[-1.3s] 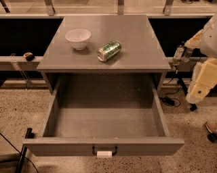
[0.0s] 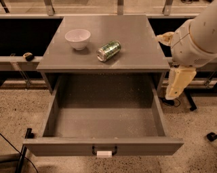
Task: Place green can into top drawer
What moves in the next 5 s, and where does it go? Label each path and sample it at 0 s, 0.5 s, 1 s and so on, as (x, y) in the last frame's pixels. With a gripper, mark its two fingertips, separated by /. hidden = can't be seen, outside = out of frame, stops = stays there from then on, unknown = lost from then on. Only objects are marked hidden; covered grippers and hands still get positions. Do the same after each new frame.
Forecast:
green can: (109, 51) (109, 51) (109, 51) (109, 51) (109, 51) (109, 51) (111, 52) (111, 51) (122, 51) (135, 64) (138, 89)
robot gripper with yellow fingers: (156, 38)/(168, 98) (142, 33)/(160, 86) (129, 28)/(152, 74) (114, 29)/(141, 66) (103, 31)/(131, 62) (98, 40)/(123, 64) (101, 50)/(118, 64) (101, 50)/(114, 63) (110, 48)/(122, 62) (123, 58)/(133, 74) (125, 82)/(133, 100)

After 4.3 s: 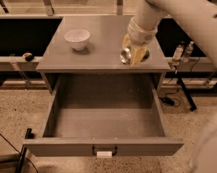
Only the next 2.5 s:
green can: (135, 55) (137, 81) (124, 100) (108, 110) (100, 105) (106, 103)
robot gripper with yellow fingers: (123, 50)/(133, 66) (125, 74)/(133, 91) (112, 93)/(119, 111) (97, 102)/(104, 120) (91, 99)/(96, 115) (97, 98)/(101, 114)

